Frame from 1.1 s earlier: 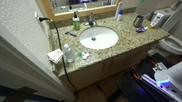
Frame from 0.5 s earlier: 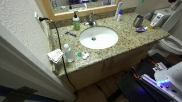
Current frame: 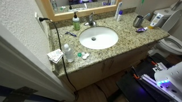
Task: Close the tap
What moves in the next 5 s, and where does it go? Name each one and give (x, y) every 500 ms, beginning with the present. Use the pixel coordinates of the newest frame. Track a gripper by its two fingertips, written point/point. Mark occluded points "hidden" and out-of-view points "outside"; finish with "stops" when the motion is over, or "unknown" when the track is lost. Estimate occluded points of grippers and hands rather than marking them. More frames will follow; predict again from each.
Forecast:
gripper: outside (149, 5)/(147, 8) (148, 4)/(145, 7) (123, 4)/(116, 5) (124, 7)/(117, 9) (109, 11)/(102, 12) (107, 11)/(99, 11) (100, 11)/(92, 11) (98, 11)/(90, 11) (98, 14)/(90, 14) (96, 15)/(90, 15)

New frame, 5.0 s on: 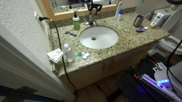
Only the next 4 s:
gripper: (96, 15)/(90, 15) (94, 16)/(92, 16) (95, 19)/(93, 19) (95, 20)/(93, 20) (95, 20)/(93, 20) (95, 20)/(93, 20) (95, 20)/(93, 20) (95, 20)/(93, 20) (105, 22)/(98, 23)

